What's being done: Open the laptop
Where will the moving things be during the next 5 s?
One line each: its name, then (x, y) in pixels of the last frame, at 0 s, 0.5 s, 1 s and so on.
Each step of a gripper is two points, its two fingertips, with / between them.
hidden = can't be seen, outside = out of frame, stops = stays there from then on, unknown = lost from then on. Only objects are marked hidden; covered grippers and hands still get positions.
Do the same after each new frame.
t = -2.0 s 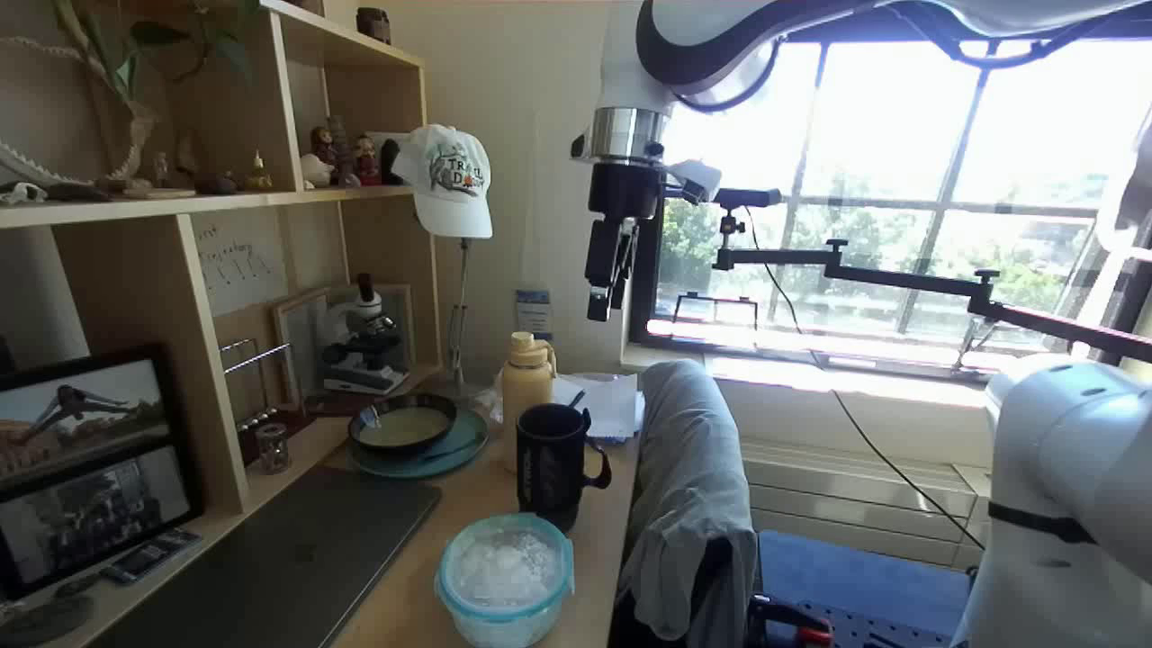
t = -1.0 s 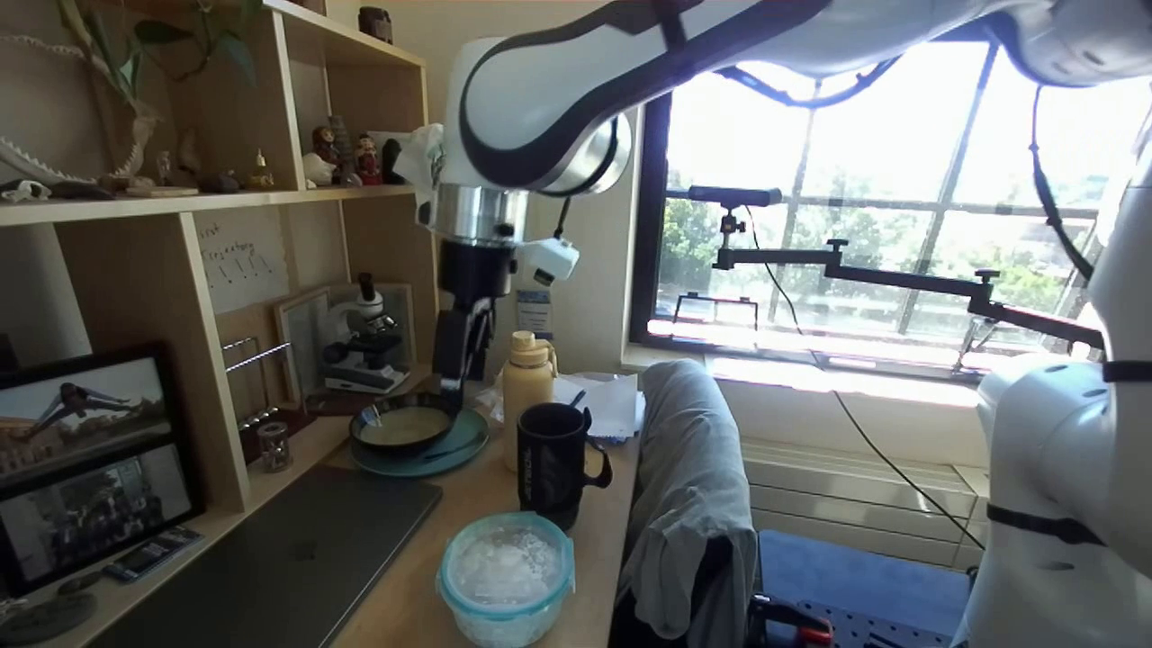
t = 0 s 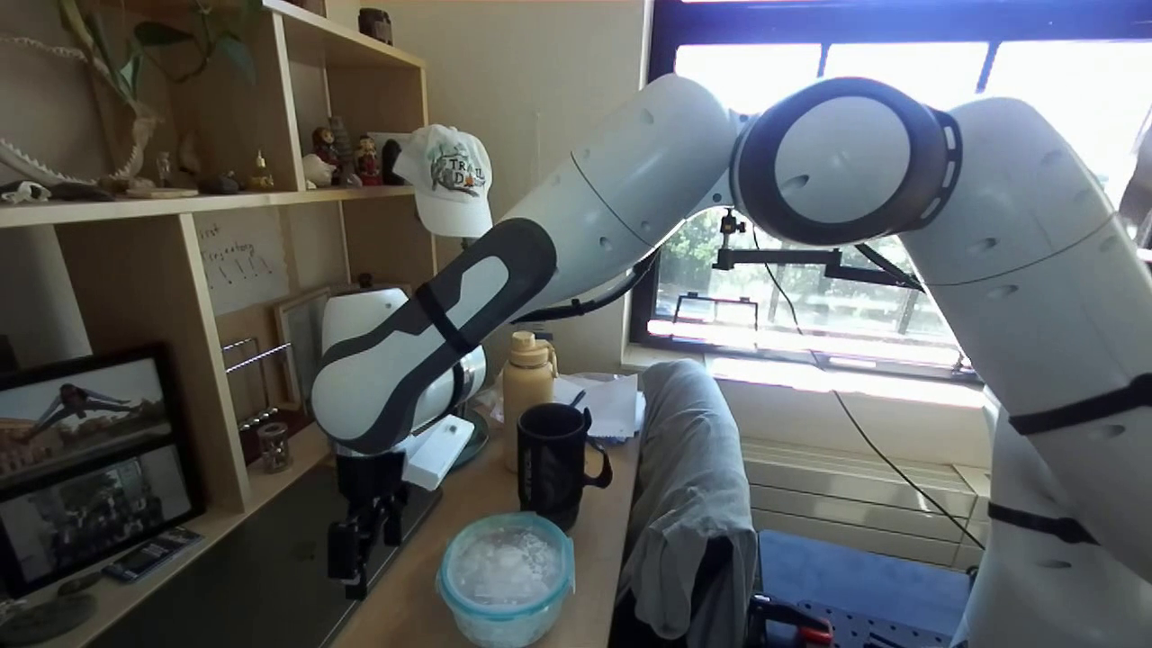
gripper: (392, 544)/(360, 593) (404, 560)/(367, 609) (408, 589)/(370, 643) (385, 586)/(341, 641) (357, 576)/(306, 632) (383, 577)/(331, 632) (397, 598)/outside (387, 588)/(336, 644) (378, 580)/(326, 634) stops

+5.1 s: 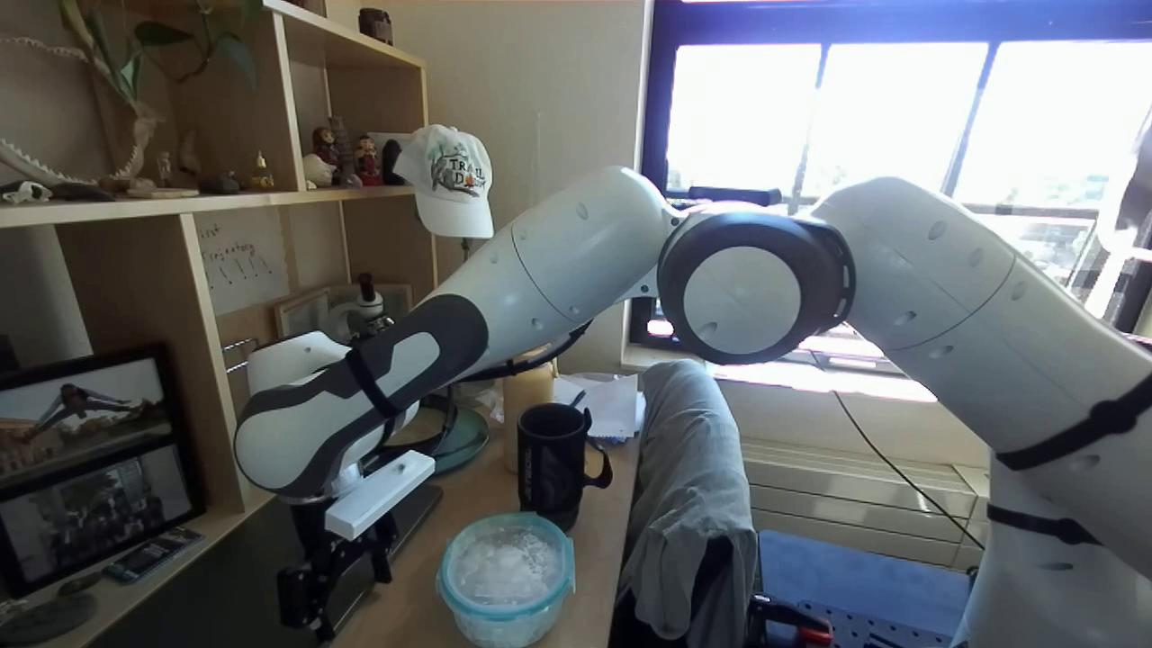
gripper: (382, 582)/(331, 636) (383, 586)/(330, 641) (378, 587)/(324, 641) (378, 586)/(325, 642) (378, 585)/(328, 645) (378, 584)/(328, 645) (376, 572)/(327, 633) (357, 520)/(304, 579) (318, 469)/(259, 522) (299, 457)/(237, 507) (295, 467)/(233, 516)

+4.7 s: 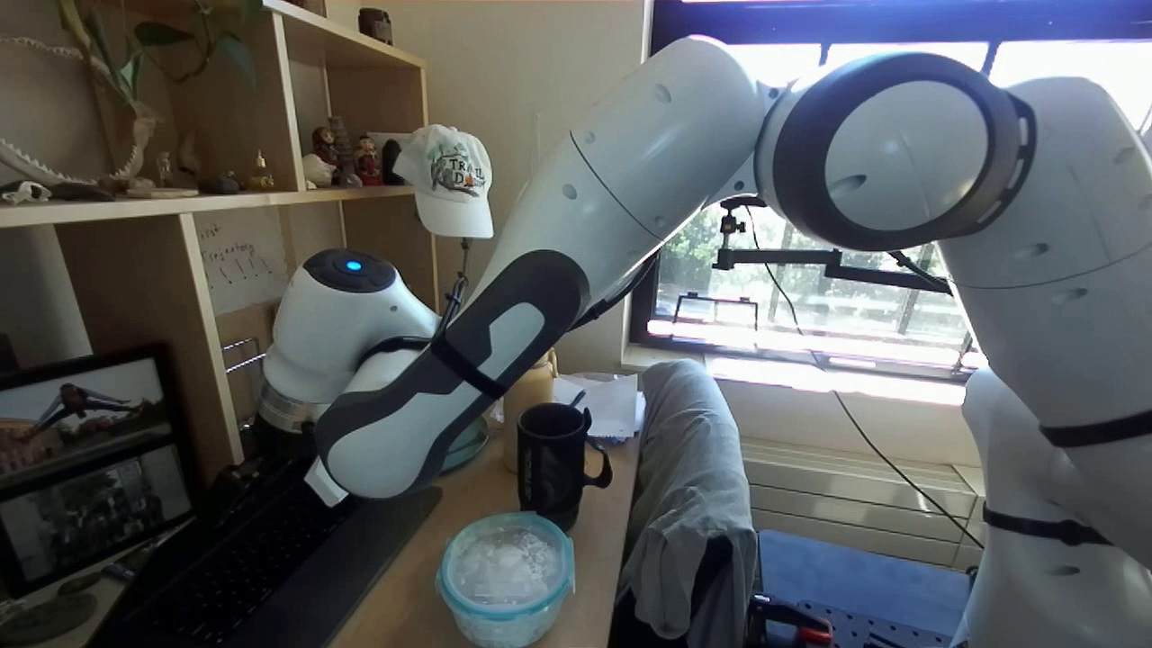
dark grey laptop: (270, 554) (270, 554) (264, 550) (258, 546) (252, 543) (247, 540) (240, 536) stops
gripper: (299, 463)/(238, 512) (292, 466)/(230, 514) (274, 453)/(210, 499) (254, 451)/(189, 497) (240, 450)/(174, 496) (231, 446)/(163, 492) (220, 440)/(150, 486) (212, 438)/(142, 485) (186, 432)/(105, 480) (198, 393)/(106, 438) (235, 502)/(156, 551)

